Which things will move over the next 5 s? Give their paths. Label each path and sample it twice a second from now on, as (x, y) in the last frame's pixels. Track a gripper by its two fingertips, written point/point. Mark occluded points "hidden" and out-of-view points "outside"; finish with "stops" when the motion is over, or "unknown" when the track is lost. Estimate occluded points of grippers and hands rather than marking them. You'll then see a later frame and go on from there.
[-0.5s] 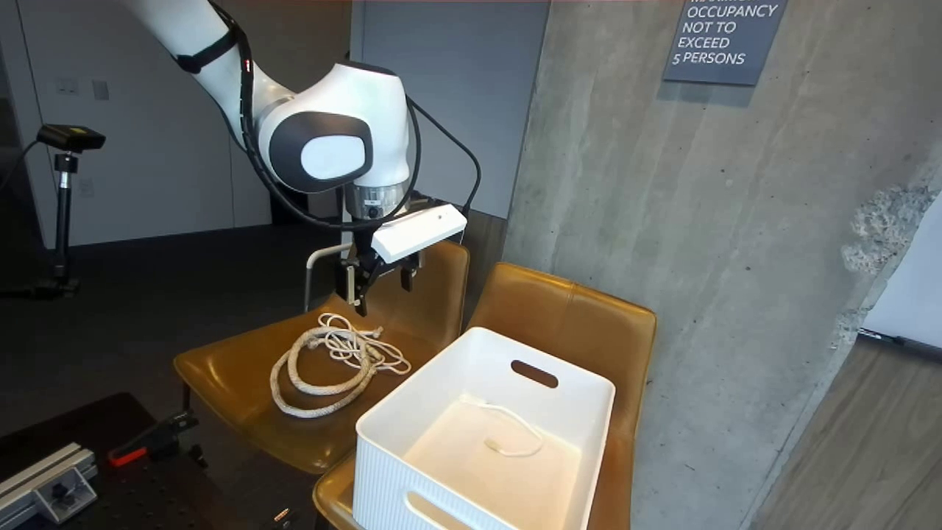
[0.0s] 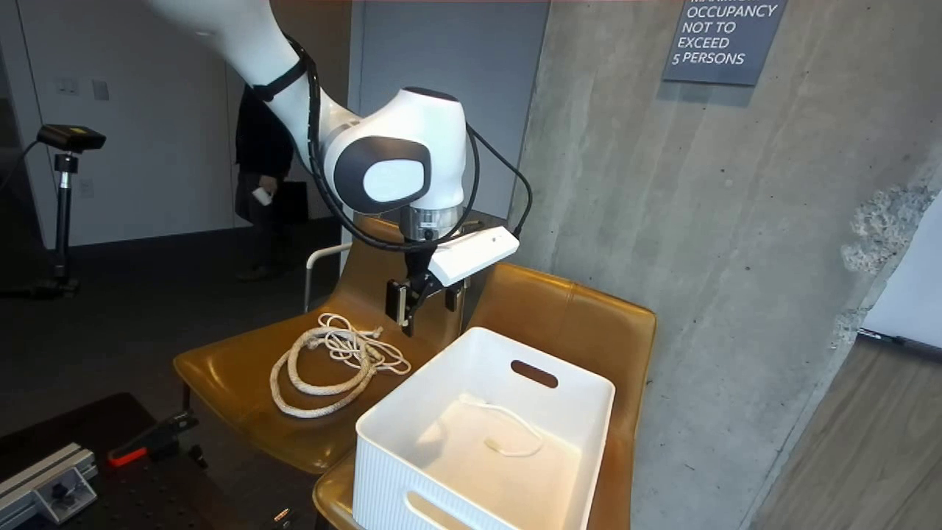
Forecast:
thin white cord: (509, 428) (509, 428) (509, 428) (509, 428) (509, 428) (509, 428) (509, 428) (511, 423) (512, 415) (503, 388) (482, 354)
gripper: (449, 310)/(410, 333) (482, 339)/(450, 362) (500, 360)/(473, 382) (507, 404)/(483, 428) (502, 433)/(482, 462) (505, 441)/(490, 473) (507, 445)/(500, 464) (507, 450)/(506, 454) (518, 425)/(516, 429) (521, 363)/(518, 366) (461, 303)/(458, 306)

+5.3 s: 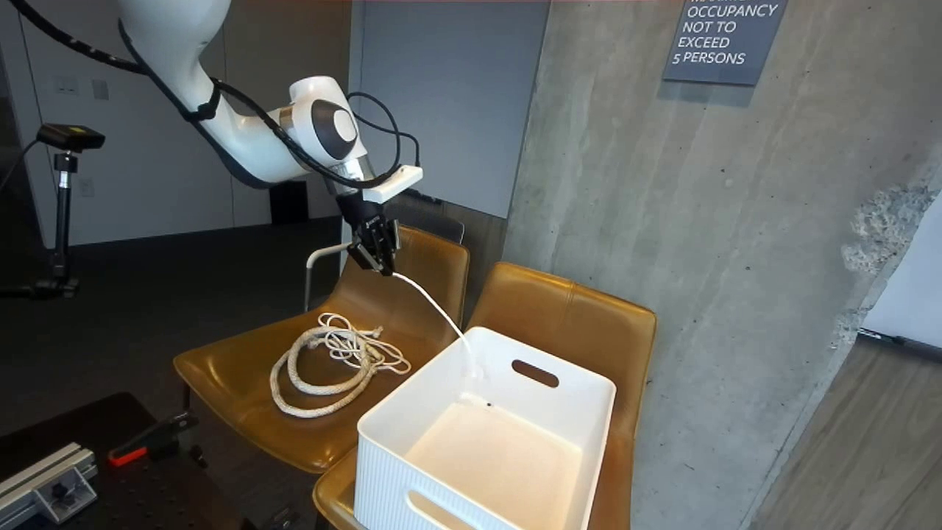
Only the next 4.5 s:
thin white cord: (446, 324) (319, 313) (305, 319) (309, 327) (316, 338) (319, 354) stops
gripper: (396, 274)/(393, 277) (295, 248)/(292, 251) (267, 264)/(264, 266) (295, 289)/(291, 290) (315, 313)/(311, 314) (335, 321)/(319, 328) (340, 324)/(302, 339) (357, 320)/(314, 337) (374, 302)/(334, 322) (374, 302)/(333, 322)

